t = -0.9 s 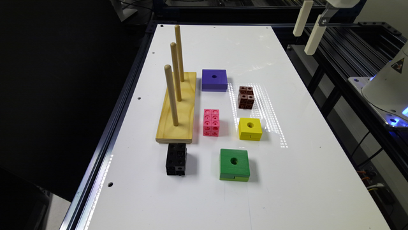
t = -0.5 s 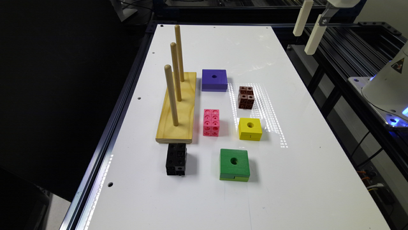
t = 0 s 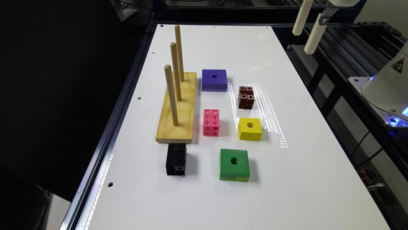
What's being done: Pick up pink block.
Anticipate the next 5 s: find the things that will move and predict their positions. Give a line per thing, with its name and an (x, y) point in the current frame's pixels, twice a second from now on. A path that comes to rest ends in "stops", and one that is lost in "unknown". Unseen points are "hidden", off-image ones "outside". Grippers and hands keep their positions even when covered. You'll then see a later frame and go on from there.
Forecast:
gripper: (303, 35) (302, 34) (297, 36) (278, 41) (266, 42) (261, 43) (247, 48) (239, 54) (234, 61) (231, 63) (226, 81)

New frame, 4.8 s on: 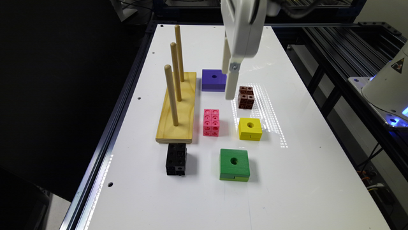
pink block: (211, 123) (211, 123) (211, 123) (211, 123) (211, 123) (211, 123) (211, 123) (212, 124) (212, 120) (212, 109) (213, 98)
gripper: (229, 75) (226, 83) (223, 93) (221, 99) (213, 103) (212, 114) (210, 120) (209, 122) (208, 118) (209, 112) (211, 94)

